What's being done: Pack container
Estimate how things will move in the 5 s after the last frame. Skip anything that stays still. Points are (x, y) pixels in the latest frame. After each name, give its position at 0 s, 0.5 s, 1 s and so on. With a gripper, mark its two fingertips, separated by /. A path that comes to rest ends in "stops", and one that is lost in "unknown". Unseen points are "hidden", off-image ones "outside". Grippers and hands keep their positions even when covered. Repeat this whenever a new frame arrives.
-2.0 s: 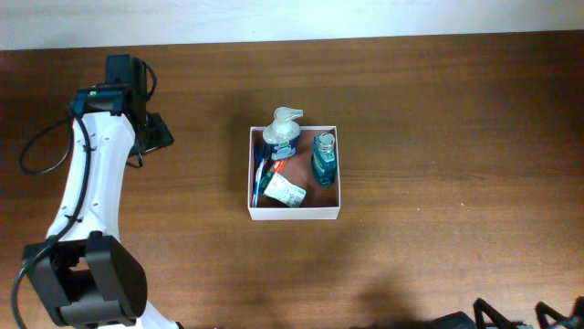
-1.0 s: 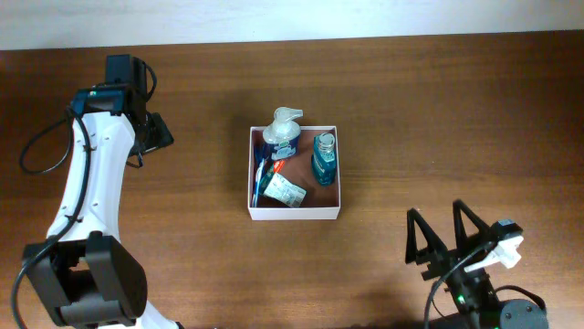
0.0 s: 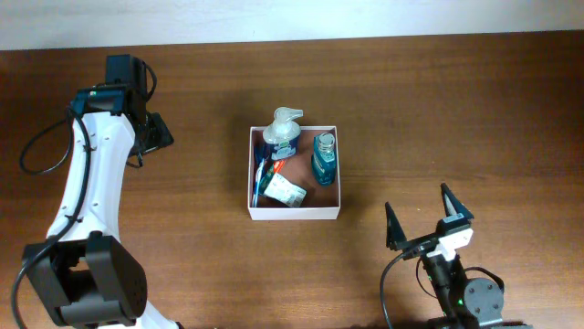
robot's left gripper: (108, 162)/(153, 143) (108, 162)/(153, 143) (108, 162)/(153, 144) (108, 162)/(153, 143) (108, 162)/(153, 143) (132, 188)/(180, 175) (125, 253)/(174, 236) (120, 268)/(170, 247) (130, 247)/(175, 226) (137, 231)/(180, 211) (139, 222)/(179, 205)

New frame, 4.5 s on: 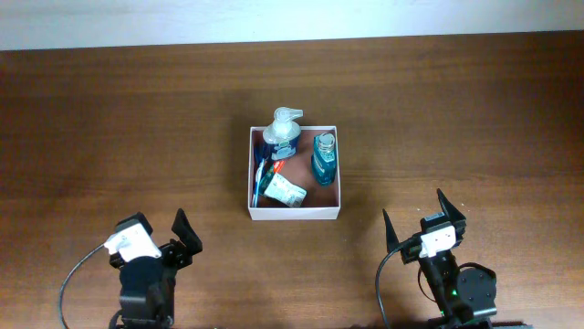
robot's left gripper: (137, 231)/(180, 211) (139, 222)/(179, 205) (132, 224)/(171, 206) (136, 219)/(182, 208) (140, 216)/(188, 209) stops

